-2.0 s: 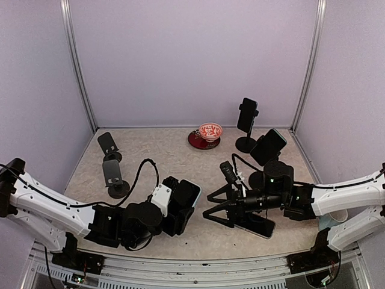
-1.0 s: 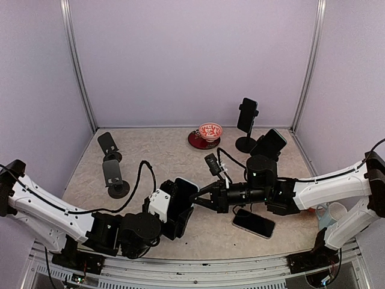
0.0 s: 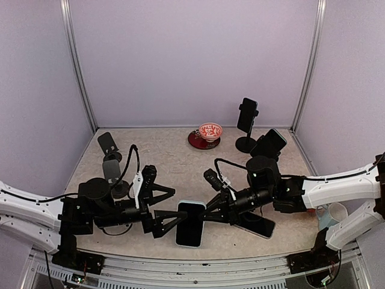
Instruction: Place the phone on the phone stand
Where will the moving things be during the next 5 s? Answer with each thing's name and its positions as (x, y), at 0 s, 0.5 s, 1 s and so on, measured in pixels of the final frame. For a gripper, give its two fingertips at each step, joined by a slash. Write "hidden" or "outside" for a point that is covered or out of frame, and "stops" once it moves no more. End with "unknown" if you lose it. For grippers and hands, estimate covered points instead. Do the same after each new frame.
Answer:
phone in light blue case: (190, 223) (190, 229) (189, 231) (182, 222) (161, 197) (139, 172) (119, 148) (109, 136) (109, 134) (108, 128) (107, 128)
robot's left gripper: (174, 191)/(186, 214) (188, 210)/(193, 231) (191, 217)/(191, 219) (185, 209)/(186, 211) (149, 165)/(151, 167) (132, 155)/(134, 156) (120, 133)/(122, 134) (107, 123)/(108, 123) (104, 118)/(106, 118) (106, 114)/(107, 114) (102, 117)/(103, 117)
robot's right gripper: (199, 217)/(199, 216) (198, 222)/(198, 221) (198, 224)/(197, 223) (198, 221)/(198, 208) (205, 219)/(206, 204) (211, 222)/(211, 207) (211, 222)/(210, 208) (210, 228)/(207, 208) (212, 226)/(210, 205) (206, 227)/(207, 212) (192, 223)/(196, 211)

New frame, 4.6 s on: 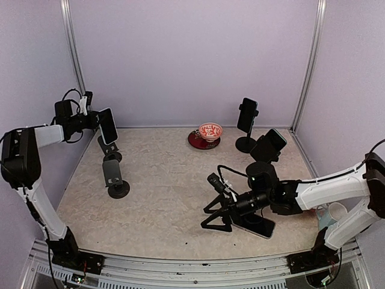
phone in light blue case: (107, 126) (107, 129) (107, 132) (108, 134) (107, 136) (107, 136) (106, 137) stops
robot's left gripper: (104, 115)/(105, 115) (103, 118)/(104, 118) (103, 120)/(104, 120) (104, 123)/(105, 123) (103, 124)/(105, 124) (102, 124)/(103, 124) (101, 125)/(102, 125) (99, 126)/(102, 125) (92, 129)/(105, 125) (89, 126)/(103, 122) (82, 114)/(98, 110)
robot's right gripper: (202, 225)/(205, 212) (190, 224)/(194, 212) (188, 223)/(192, 211) stops

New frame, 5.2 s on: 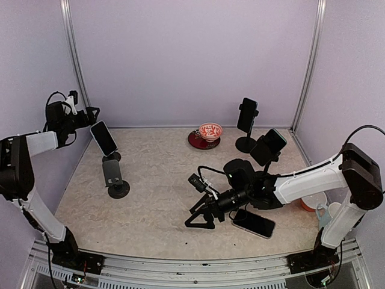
black phone in clear case: (254, 223) (254, 223) (254, 223) (254, 223) (254, 223) (254, 223) (254, 223) (254, 223) (254, 223) (246, 215) (240, 204)
robot's left gripper: (84, 114)/(99, 110) (83, 89)/(103, 87) (82, 92)/(103, 89) (96, 124)/(116, 123) (104, 135)/(124, 136) (103, 138)/(121, 143) (108, 143)/(126, 149) (108, 143)/(126, 148) (109, 144)/(127, 148) (115, 149)/(134, 152) (122, 155)/(140, 159)
robot's right gripper: (186, 225)/(191, 213) (184, 220)/(191, 207) (202, 198)/(220, 181) (227, 206)/(245, 190) (232, 220)/(250, 204) (227, 221)/(243, 203) (234, 229)/(247, 209) (235, 227)/(248, 209) (235, 224)/(244, 210) (225, 213)/(235, 199) (220, 198)/(232, 183)

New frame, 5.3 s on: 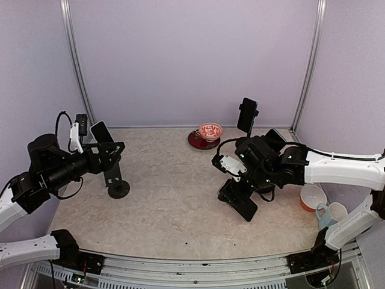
black phone in clear case: (239, 202) (227, 191) (215, 180) (203, 170) (196, 169) (195, 171) (195, 171) (193, 170) (186, 170) (181, 173) (181, 179)
robot's left gripper: (107, 145)/(123, 145) (107, 146)/(120, 144) (141, 172)/(161, 181) (161, 176)/(180, 187) (172, 173)/(190, 183) (181, 176)/(196, 182) (192, 181)/(194, 182) (190, 181)/(192, 182) (184, 179)/(185, 180) (177, 183)/(178, 185) (178, 190)/(178, 192)
robot's right gripper: (220, 197)/(232, 183) (214, 191)/(226, 176) (198, 172)/(212, 160) (187, 157)/(203, 148) (184, 156)/(200, 147) (181, 157)/(198, 148) (183, 158)/(200, 150) (181, 160)/(199, 151) (182, 164)/(199, 147) (198, 199)/(203, 172) (196, 224)/(191, 205)

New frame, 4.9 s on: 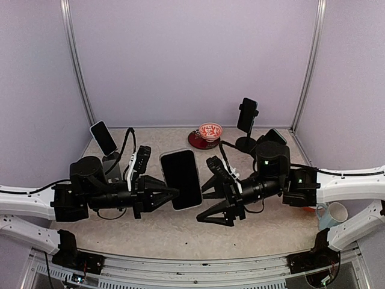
black phone in clear case: (181, 179) (178, 180) (174, 183) (169, 188) (167, 194) (163, 194) (159, 190) (134, 177) (115, 168) (112, 166) (111, 164)
robot's left gripper: (178, 189)/(178, 191) (174, 191)/(175, 193) (172, 191)/(172, 194) (157, 166)/(162, 185) (152, 159)/(156, 173) (159, 166)/(160, 171) (155, 165)/(155, 167) (132, 158)/(134, 160) (111, 149)/(112, 151) (118, 156)/(118, 158) (110, 151)/(110, 153)
robot's right gripper: (198, 219)/(193, 198) (193, 218)/(190, 209) (187, 212)/(186, 210) (184, 219)/(183, 217) (183, 222)/(183, 221) (182, 220)/(181, 218) (181, 218)/(181, 206) (191, 215)/(196, 194) (199, 220)/(204, 199) (207, 222)/(210, 200) (209, 227)/(209, 204)

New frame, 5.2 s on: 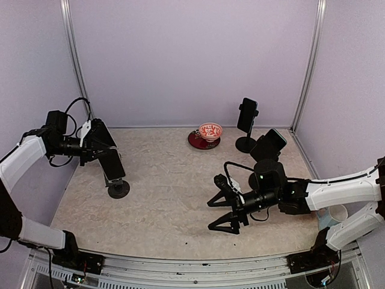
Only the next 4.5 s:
robot's left gripper: (110, 149)/(110, 151) (110, 151)/(110, 153) (109, 152)/(110, 153) (109, 153)/(109, 155) (108, 151)/(109, 154) (105, 147)/(110, 158) (101, 142)/(110, 159) (99, 140)/(109, 157) (88, 131)/(104, 144) (106, 137)/(122, 151)
robot's right gripper: (209, 227)/(209, 205) (209, 228)/(208, 206) (209, 228)/(208, 206) (209, 228)/(208, 206) (209, 228)/(208, 206) (209, 228)/(208, 206) (209, 228)/(208, 206) (209, 229)/(208, 208) (208, 227)/(208, 206) (206, 217)/(213, 197)

